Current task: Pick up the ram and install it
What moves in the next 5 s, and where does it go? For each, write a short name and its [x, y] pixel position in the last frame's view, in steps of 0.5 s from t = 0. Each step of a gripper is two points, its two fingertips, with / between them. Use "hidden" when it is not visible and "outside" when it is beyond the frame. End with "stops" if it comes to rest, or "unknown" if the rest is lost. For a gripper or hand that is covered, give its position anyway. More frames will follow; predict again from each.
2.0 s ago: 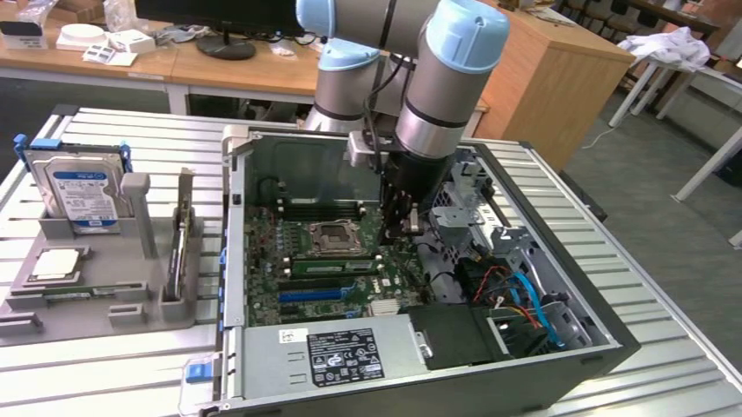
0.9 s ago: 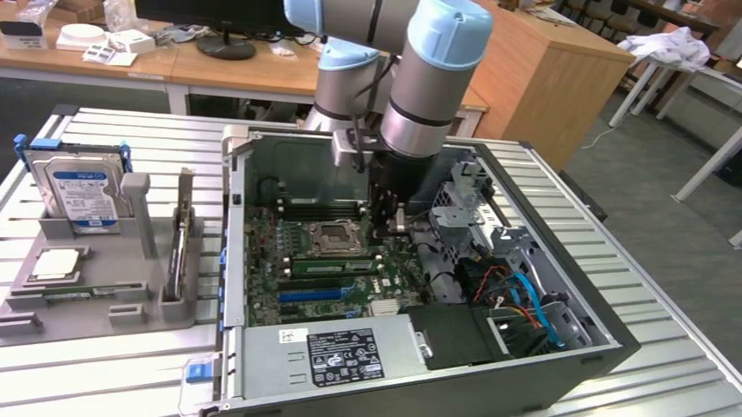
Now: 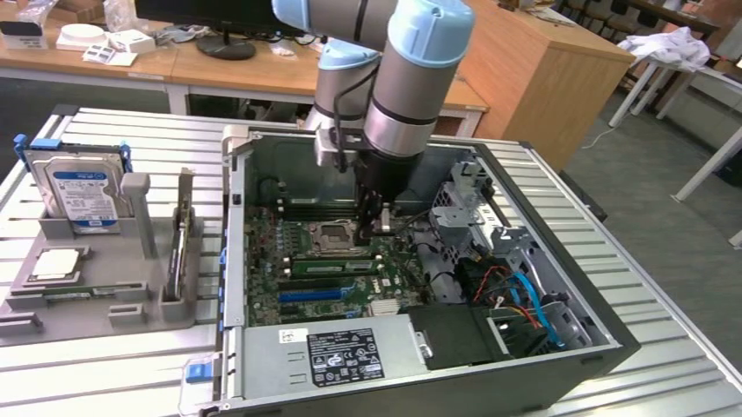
gripper: [359, 244]/[359, 244] [352, 244]/[352, 244] [347, 244]/[347, 244] [343, 244]/[343, 244] [339, 244]/[339, 245] [335, 245]/[335, 245] stops

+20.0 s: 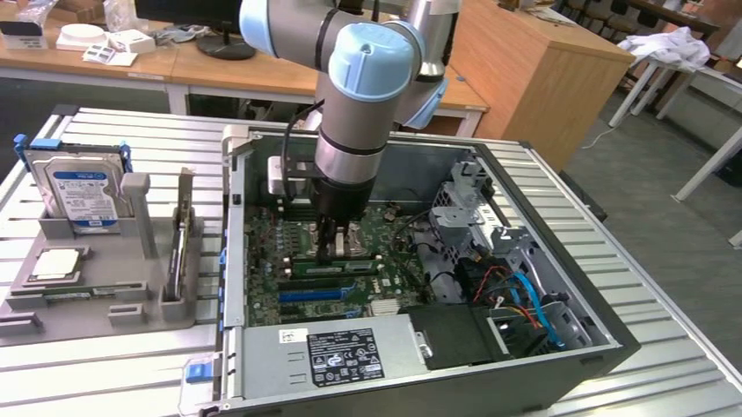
gripper: [322, 264]/[322, 265] [322, 264]/[322, 265] [322, 265]/[322, 265] [322, 265]/[322, 265] [322, 265]/[322, 265] [323, 259]/[323, 259] [325, 249]/[325, 249] [327, 241]/[327, 241] [328, 236]/[328, 236] [329, 230]/[329, 230] [331, 224]/[331, 224]

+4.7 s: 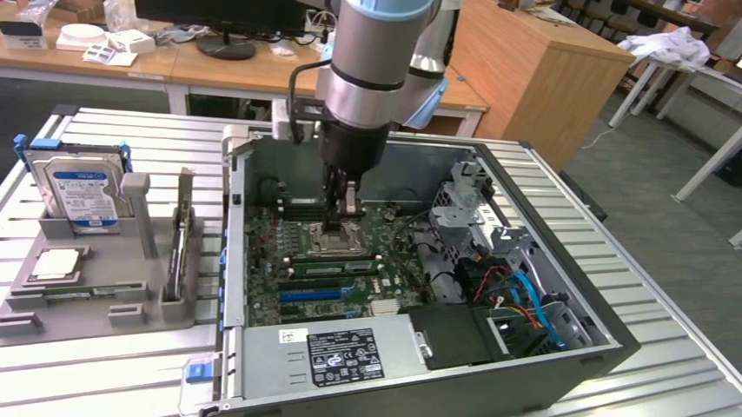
gripper: [330, 228]/[330, 228] [331, 221]/[331, 221] [332, 215]/[332, 215] [333, 211]/[333, 211] [334, 209]/[334, 209] [334, 209]/[334, 209] [338, 209]/[338, 209] [344, 209]/[344, 209] [348, 209]/[348, 209] [353, 209]/[353, 209] [357, 209]/[357, 209]

